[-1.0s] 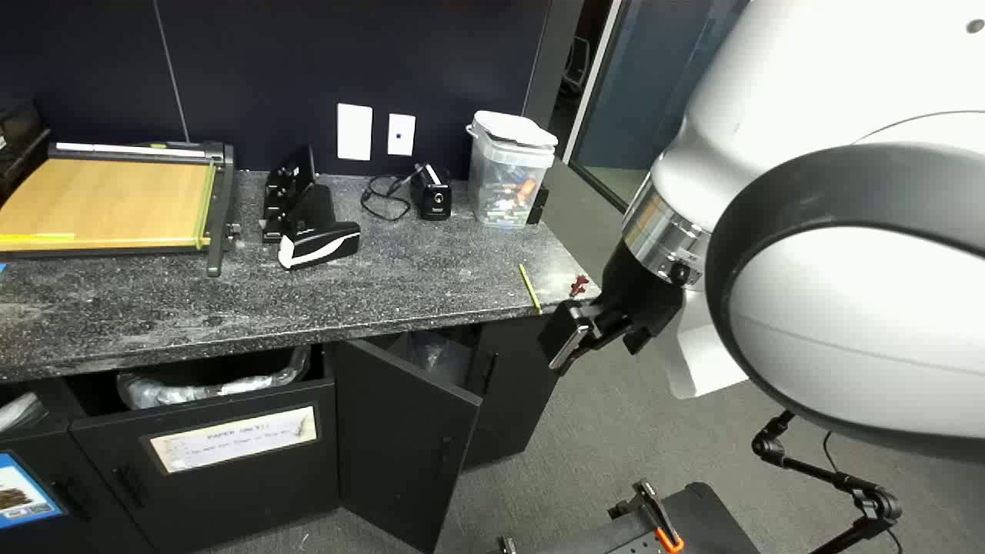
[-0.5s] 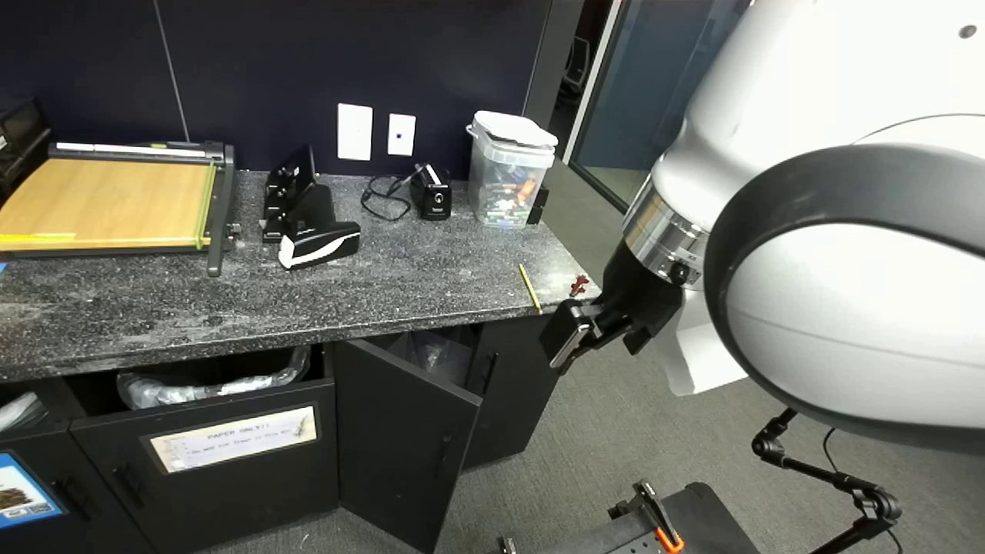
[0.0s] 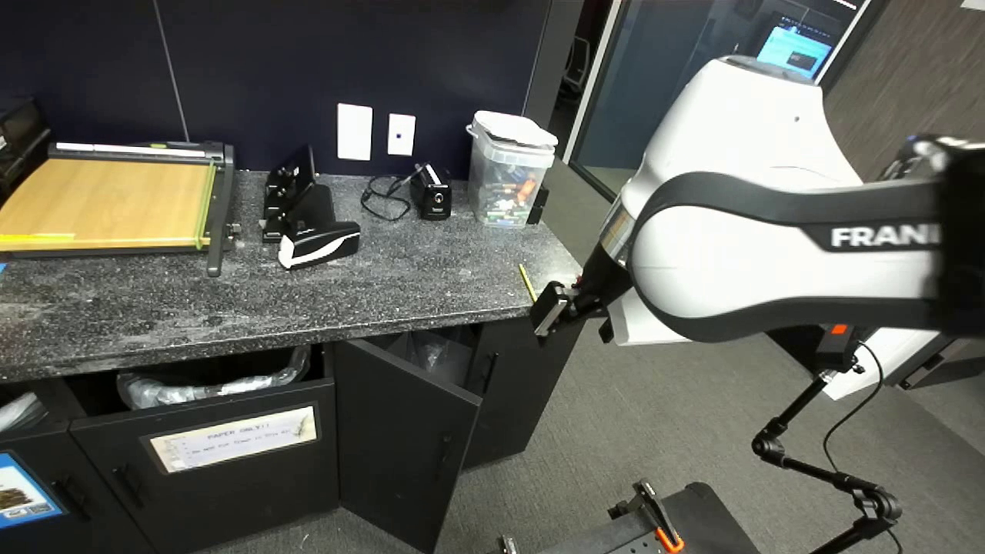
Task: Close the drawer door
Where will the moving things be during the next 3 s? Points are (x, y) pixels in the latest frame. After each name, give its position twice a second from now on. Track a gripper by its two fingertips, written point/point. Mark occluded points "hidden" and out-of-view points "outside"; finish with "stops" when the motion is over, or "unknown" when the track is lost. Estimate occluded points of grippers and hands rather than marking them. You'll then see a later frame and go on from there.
black cabinet door: (405, 442) (405, 442) (405, 442) (405, 441) (405, 438) (406, 430) (404, 420)
robot gripper: (542, 342)/(536, 331) (507, 342)/(501, 331) (476, 373)/(469, 365) (451, 407)/(444, 399) (443, 413)/(436, 407) (442, 388)/(436, 381) (451, 340)/(443, 332)

